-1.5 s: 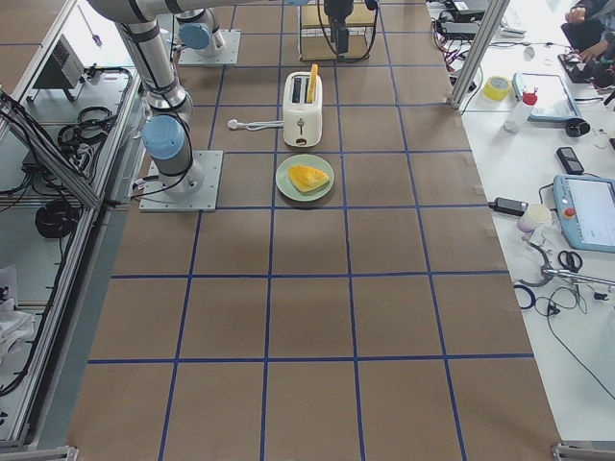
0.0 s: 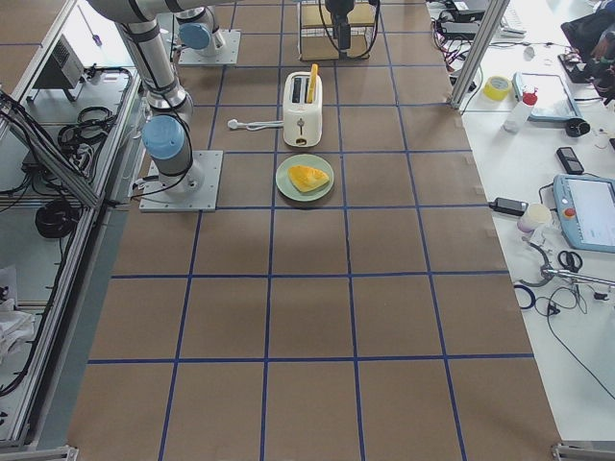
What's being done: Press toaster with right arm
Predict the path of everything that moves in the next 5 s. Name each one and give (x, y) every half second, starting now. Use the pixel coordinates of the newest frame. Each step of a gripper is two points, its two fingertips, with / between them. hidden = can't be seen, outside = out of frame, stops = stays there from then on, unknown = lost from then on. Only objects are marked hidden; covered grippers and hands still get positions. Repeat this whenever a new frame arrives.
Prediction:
black robot gripper: (342, 50)/(345, 50) (338, 59)/(341, 59) (334, 69)/(337, 69) (328, 83)/(330, 83) (320, 100)/(323, 100) (315, 111)/(318, 111) (311, 122)/(314, 122) (307, 134)/(309, 134) (302, 138)/(305, 138) (301, 134)/(304, 134) (300, 129)/(303, 129)

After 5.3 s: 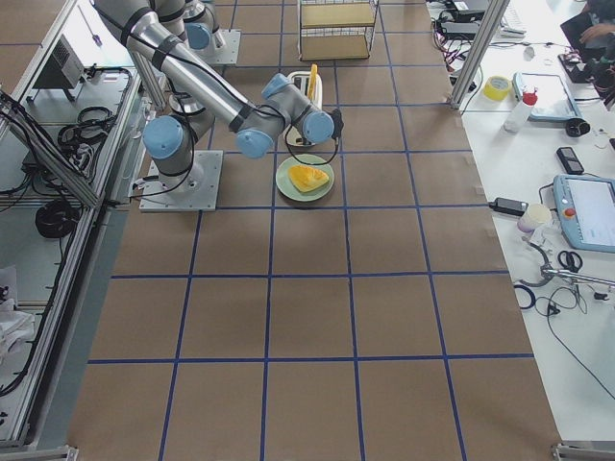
black robot gripper: (300, 126)/(303, 126) (300, 123)/(303, 123) (300, 122)/(303, 122) (300, 123)/(303, 123) (300, 126)/(303, 126) (300, 128)/(303, 128) (300, 131)/(303, 131) (300, 133)/(303, 133) (300, 134)/(303, 134) (302, 136)/(305, 136) (307, 136)/(310, 136)

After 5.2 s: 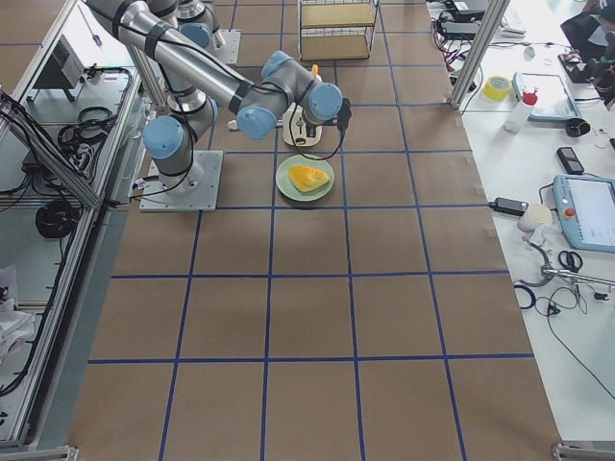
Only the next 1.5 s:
black robot gripper: (309, 136)/(312, 136) (319, 89)/(322, 89) (327, 72)/(330, 72) (336, 59)/(339, 59)

